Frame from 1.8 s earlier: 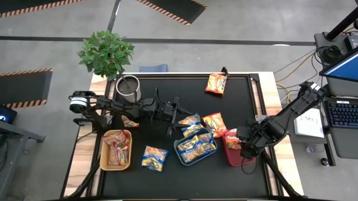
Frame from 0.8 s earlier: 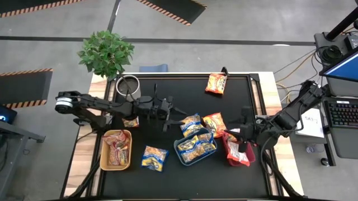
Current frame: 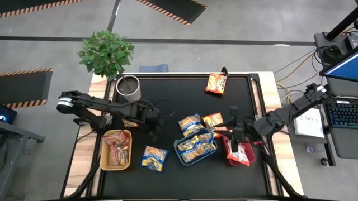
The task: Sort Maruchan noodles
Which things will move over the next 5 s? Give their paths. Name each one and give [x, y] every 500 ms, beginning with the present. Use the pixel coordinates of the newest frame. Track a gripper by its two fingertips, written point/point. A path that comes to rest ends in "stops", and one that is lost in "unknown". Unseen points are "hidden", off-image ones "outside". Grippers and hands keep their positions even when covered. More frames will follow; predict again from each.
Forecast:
pink-red noodle packet: [130, 119] [130, 119] hidden hidden hidden [153, 129] [153, 131] [152, 131] stops
left gripper: [147, 116]/[145, 126] [134, 116]/[131, 126] [131, 117]/[129, 125] [133, 121]/[132, 123] [143, 124]/[142, 126] [149, 128]/[148, 130] [150, 130]/[149, 132] stops
right gripper: [213, 126]/[213, 132] [207, 120]/[207, 124] [204, 120]/[204, 124] [202, 122]/[202, 125] [199, 122]/[200, 126] [194, 120]/[196, 126] [177, 116]/[180, 123] [166, 118]/[169, 126] [157, 121]/[161, 129] [155, 122]/[160, 131] [153, 123]/[158, 132]

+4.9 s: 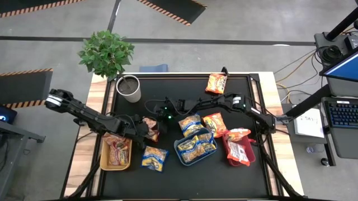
pink-red noodle packet: [149, 130] [150, 131] [151, 131] [153, 132] [156, 131] [157, 130] [162, 128] [163, 130] [163, 132] [163, 134] [159, 136]
left gripper: [148, 131]/[147, 133] [149, 131]/[148, 133] [150, 132]/[149, 134] [152, 130]/[151, 136] [152, 129]/[150, 136] [149, 124]/[147, 134] [150, 120]/[149, 130] [154, 119]/[152, 131] [158, 124]/[157, 135] [161, 129]/[159, 136] [156, 135]/[156, 137]
right gripper: [153, 123]/[158, 132] [154, 124]/[158, 132] [155, 127]/[157, 132] [156, 128]/[158, 131] [158, 127]/[159, 129] [157, 125]/[159, 127] [164, 125]/[165, 127] [166, 126]/[167, 129] [167, 130]/[168, 132] [168, 129]/[169, 135] [170, 123]/[173, 136]

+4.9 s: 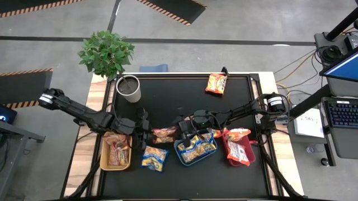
pink-red noodle packet: [164, 135] [142, 141] [125, 146] [115, 150] stops
left gripper: [161, 134]/[160, 136] [140, 138]/[139, 141] [125, 143]/[123, 145] [116, 147]/[113, 149] [115, 147]/[113, 149] [114, 147]/[112, 149] [115, 147]/[112, 149] [116, 146]/[113, 149] [118, 146]/[112, 150] [120, 146]/[112, 152] [122, 148]/[112, 155]
right gripper: [169, 124]/[172, 137] [177, 118]/[180, 131] [180, 116]/[183, 129] [179, 117]/[183, 130] [179, 119]/[183, 132] [178, 121]/[183, 134] stops

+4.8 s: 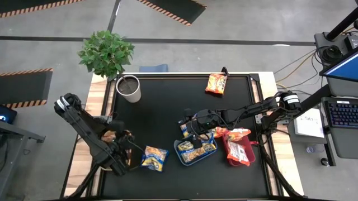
blue noodle packet: [154, 159] [154, 159] [154, 159] [155, 157] [158, 150] [159, 149] [159, 145] [159, 139] [158, 131] stops
left gripper: [121, 146]/[111, 152] [123, 151]/[113, 158] [138, 159]/[129, 166] [155, 154]/[150, 162] [158, 147]/[157, 150] [158, 147]/[157, 149] [158, 144]/[156, 146] [157, 138]/[156, 140] [157, 130]/[156, 132] [157, 129]/[155, 132] [156, 126]/[153, 134]
right gripper: [178, 122]/[183, 135] [178, 122]/[183, 135] [181, 125]/[185, 136] [185, 128]/[187, 137] [184, 128]/[187, 137] [184, 128]/[187, 137] [184, 128]/[187, 137] [184, 128]/[186, 137] [182, 127]/[185, 136] stops

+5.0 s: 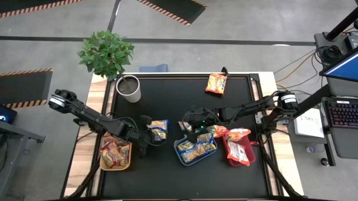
right gripper: [181, 126]/[186, 135] [178, 122]/[183, 132] [170, 122]/[175, 132] [166, 122]/[171, 132] [165, 123]/[170, 132] [164, 123]/[169, 132] [162, 124]/[166, 132] [160, 125]/[164, 132] [159, 126]/[162, 132] [159, 127]/[161, 130] [160, 126]/[161, 128]

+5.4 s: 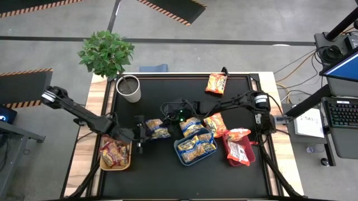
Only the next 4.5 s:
blue noodle packet: [157, 129] [181, 130] [190, 140] [188, 145] [188, 148] [188, 151] stops
left gripper: [155, 130]/[152, 138] [155, 134]/[154, 137] [156, 135]/[156, 138] [157, 136]/[156, 138] [157, 136]/[157, 138] [158, 136]/[157, 138] stops
right gripper: [160, 125]/[161, 127] [183, 126]/[185, 128] [191, 136]/[192, 138] [189, 140]/[191, 143] [187, 143]/[190, 146] [186, 146]/[190, 149] [184, 148]/[189, 152] [180, 146]/[186, 153] [176, 144]/[184, 151] [176, 141]/[183, 143]

